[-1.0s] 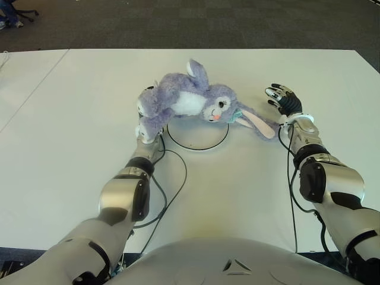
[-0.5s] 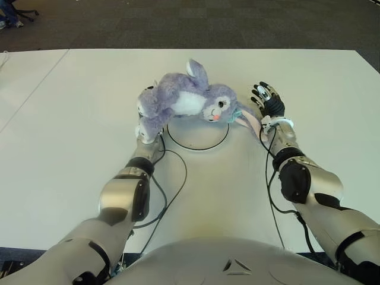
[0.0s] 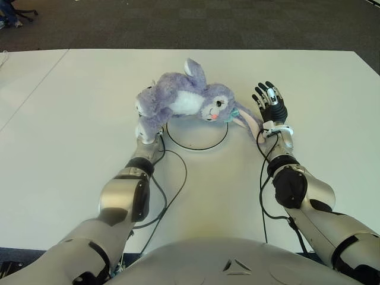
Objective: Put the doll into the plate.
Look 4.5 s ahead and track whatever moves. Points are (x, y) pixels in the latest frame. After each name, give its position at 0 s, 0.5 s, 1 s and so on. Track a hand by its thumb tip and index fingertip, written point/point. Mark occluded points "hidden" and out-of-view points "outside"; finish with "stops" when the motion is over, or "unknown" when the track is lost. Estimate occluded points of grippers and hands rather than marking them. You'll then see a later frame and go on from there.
right robot hand: (270, 90)/(267, 83) (274, 90)/(269, 83) (279, 91)/(272, 84) (274, 91)/(268, 86) (270, 92)/(267, 86) (268, 93)/(266, 85) (259, 95)/(270, 85) (250, 100)/(268, 86) stops

